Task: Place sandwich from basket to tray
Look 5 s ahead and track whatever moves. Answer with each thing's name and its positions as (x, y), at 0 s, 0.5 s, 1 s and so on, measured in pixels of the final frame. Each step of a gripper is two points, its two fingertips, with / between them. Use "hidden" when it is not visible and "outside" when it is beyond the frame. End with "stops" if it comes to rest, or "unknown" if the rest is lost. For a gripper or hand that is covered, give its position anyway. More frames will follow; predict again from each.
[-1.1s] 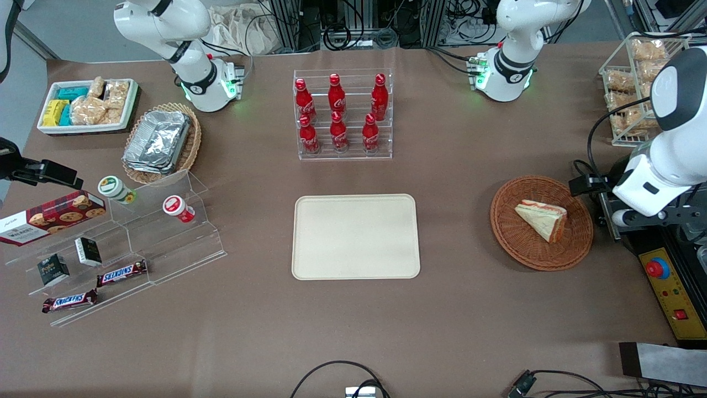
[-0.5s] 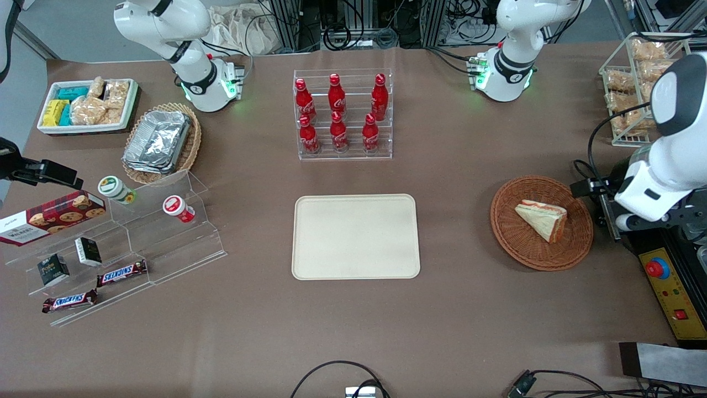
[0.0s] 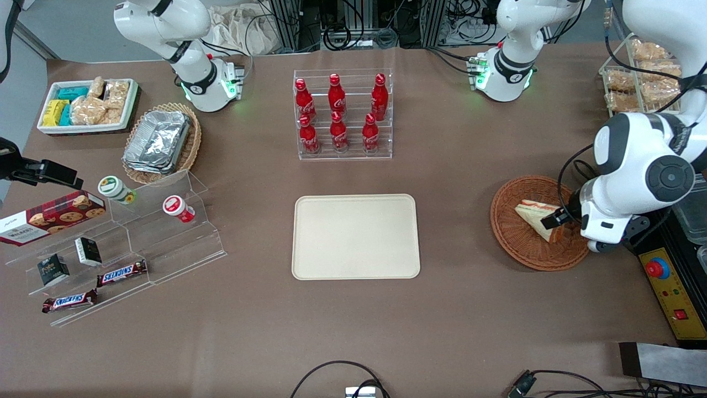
triangular sandwich: (542, 219) (542, 219) (542, 219) (542, 218) (547, 214) (557, 211) hidden hidden hidden hidden hidden
gripper: (547, 221)/(575, 204) (550, 229)/(573, 212) (548, 229)/(569, 211) (543, 221)/(564, 203) (546, 214)/(555, 206) (560, 211)/(568, 206) (494, 195)/(503, 193) (392, 228)/(399, 227) (391, 235)/(398, 234) (389, 234)/(400, 232) (385, 233)/(416, 227)

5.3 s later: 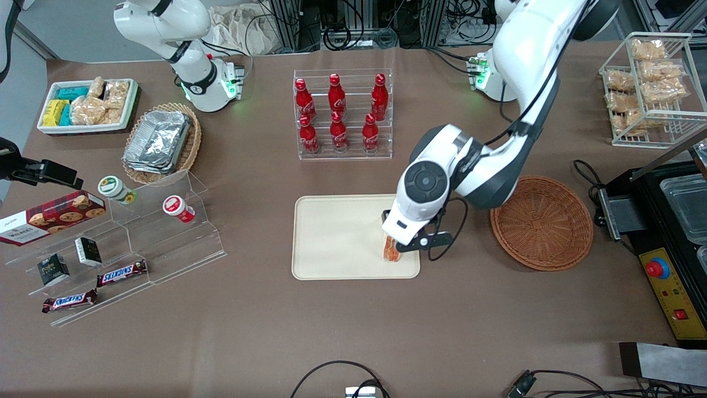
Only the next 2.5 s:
gripper: (396, 222)/(429, 216) (462, 200)/(498, 196) (528, 182)/(569, 178) (546, 187)/(589, 186) (538, 194)/(580, 193) (545, 197)/(586, 196)

